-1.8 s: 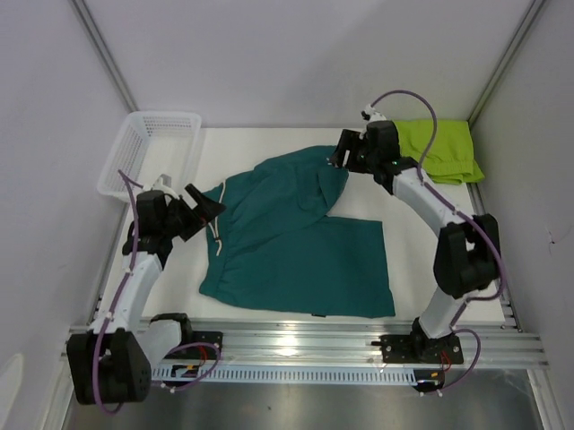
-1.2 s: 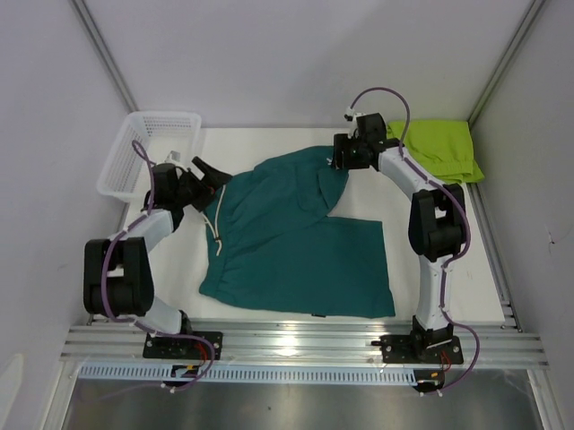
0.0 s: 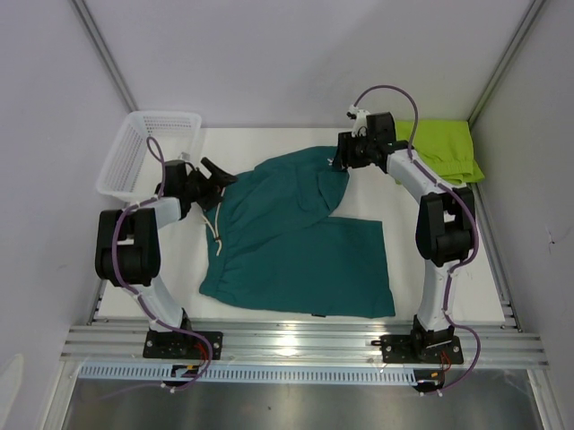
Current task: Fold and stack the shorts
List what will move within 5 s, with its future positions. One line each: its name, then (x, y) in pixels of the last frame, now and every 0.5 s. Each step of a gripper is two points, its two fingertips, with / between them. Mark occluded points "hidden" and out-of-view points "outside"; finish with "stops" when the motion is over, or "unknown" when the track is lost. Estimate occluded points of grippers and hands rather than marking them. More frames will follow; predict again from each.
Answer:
robot's right gripper: (333, 165)/(345, 163) (330, 173)/(338, 171) (332, 182)/(337, 181) (336, 187)/(336, 187) (362, 204)/(362, 204) (383, 214)/(383, 214) (379, 199)/(388, 204) (349, 166)/(361, 168) (347, 181)/(353, 181) (358, 178)/(358, 178) (372, 180)/(378, 184)

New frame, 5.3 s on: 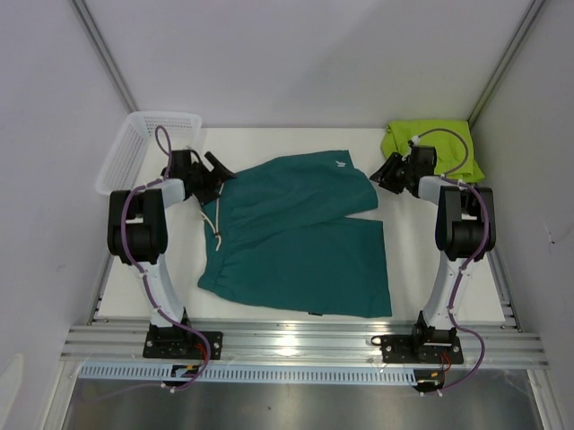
white plastic basket: (151, 157) (152, 156) (162, 160) stops
robot's left gripper: (220, 195)/(235, 177) (216, 189)/(233, 172) (210, 193)/(230, 176) (204, 221)/(225, 206) (210, 250)/(230, 234) (213, 273)/(232, 255) (216, 293)/(236, 272) (218, 299)/(238, 278) (218, 299)/(238, 277) (218, 302)/(238, 280) (215, 306)/(235, 284)
robot's right gripper: (371, 178)/(379, 184) (369, 158)/(381, 164) (362, 196)/(380, 204) (355, 217)/(374, 224) (351, 242)/(369, 251) (362, 277)/(379, 290) (376, 299)/(391, 314) (375, 307)/(386, 321) (375, 307)/(382, 316) (380, 303)/(380, 303) (377, 292)/(377, 292)

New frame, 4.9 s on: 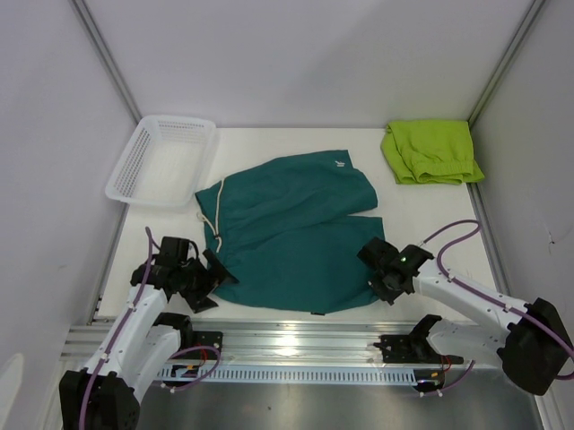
teal shorts: (295, 236) (295, 236) (295, 233) (294, 228) (295, 228) (295, 225) (295, 225) (305, 229) (315, 230) (317, 218) (317, 204)
robot's left gripper: (217, 303)/(237, 282) (210, 301)/(226, 278) (211, 298)/(218, 278) (214, 297)/(219, 280) (220, 284)/(220, 284) (218, 282)/(218, 282) (220, 288)/(220, 288) (231, 288)/(231, 288) (238, 288)/(238, 288) (235, 265)/(235, 265) (222, 237)/(222, 237)
robot's right gripper: (378, 293)/(378, 293) (377, 290)/(377, 290) (379, 285)/(379, 285) (386, 281)/(386, 281) (388, 282)/(388, 282) (395, 281)/(395, 281) (398, 278)/(398, 278) (411, 278)/(411, 278) (421, 285)/(421, 285) (416, 245)/(416, 245) (412, 198)/(412, 198)

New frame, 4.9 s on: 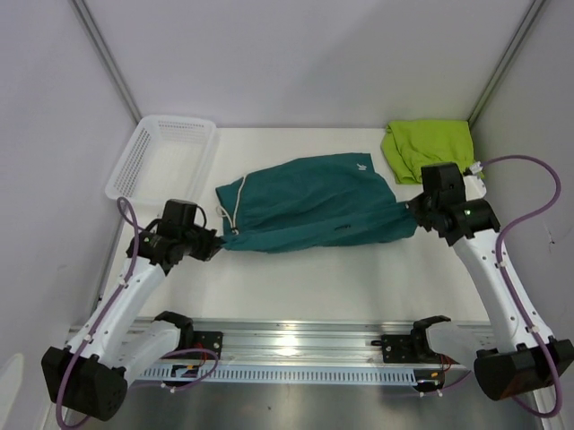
teal shorts: (316, 205) (321, 199) (324, 197) (331, 205) (334, 210) (328, 208) (322, 206) (321, 200) (315, 198) (309, 195) (309, 195)
robot's left gripper: (223, 242)/(223, 242) (224, 222)/(224, 222) (223, 219)/(223, 219) (224, 225)/(224, 225) (229, 228)/(229, 228) (217, 211)/(217, 211) (218, 202)/(218, 202) (222, 185)/(222, 185) (224, 182)/(225, 174) (216, 173)/(225, 146) (235, 171)/(255, 152)
robot's right gripper: (413, 209)/(413, 209) (415, 178)/(415, 178) (418, 176)/(418, 176) (432, 187)/(432, 187) (433, 182)/(433, 182) (412, 163)/(412, 163) (398, 160)/(398, 160) (391, 146)/(391, 146) (378, 152)/(386, 165) (371, 140)/(388, 160) (361, 148)/(381, 164)

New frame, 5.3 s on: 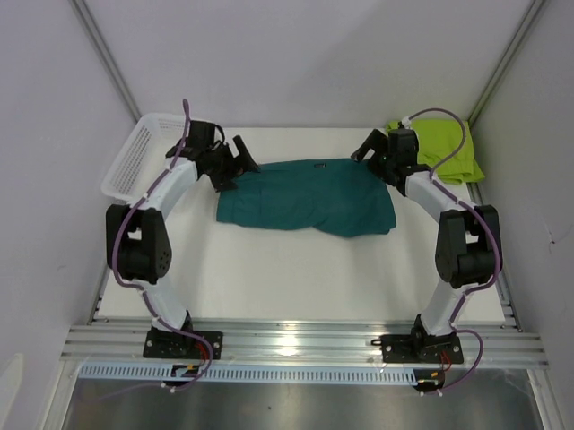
teal shorts: (309, 195) (309, 195) (309, 195) (311, 197) (318, 204) (328, 210) (334, 213) (334, 213) (334, 213) (334, 214) (326, 215)
robot's left gripper: (239, 186)/(261, 171) (231, 217)/(256, 209) (221, 225)/(246, 216) (210, 224)/(235, 213) (213, 234)/(238, 223) (220, 242)/(243, 232) (236, 248)/(256, 238) (251, 237)/(268, 227) (257, 233)/(270, 225) (260, 236)/(267, 232) (252, 226)/(252, 226)
robot's right gripper: (353, 157)/(373, 171) (309, 164)/(329, 171) (271, 176)/(284, 179) (255, 199)/(270, 202) (273, 217)/(288, 220) (289, 227)/(306, 229) (277, 230)/(295, 231) (273, 226)/(290, 227) (274, 230)/(289, 233) (273, 232)/(284, 235) (273, 224)/(286, 226)

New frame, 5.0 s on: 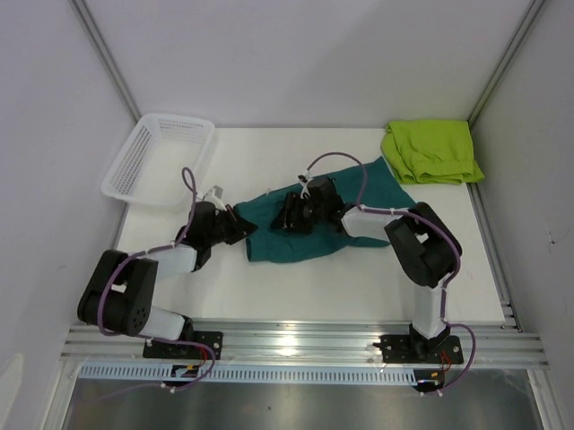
teal shorts: (327, 215) (303, 213) (297, 214) (282, 218) (272, 215) (269, 214) (265, 213) (259, 217) (262, 219) (268, 221) (269, 222)
robot's left gripper: (255, 227)/(255, 227) (228, 229)/(229, 229) (224, 219)/(224, 219) (213, 200)/(213, 200) (201, 194)/(201, 194) (199, 194)/(199, 194) (194, 185)/(194, 185) (204, 177)/(204, 177) (222, 180)/(222, 180) (236, 185)/(236, 185) (245, 187)/(245, 187)
robot's right gripper: (272, 226)/(285, 229) (296, 214)/(305, 216) (289, 226)/(294, 227) (261, 239)/(265, 240) (258, 228)/(270, 229) (305, 205)/(318, 209) (313, 230)/(325, 233) (291, 244)/(301, 246) (285, 245)/(296, 247) (298, 221)/(311, 224) (318, 216)/(330, 220)

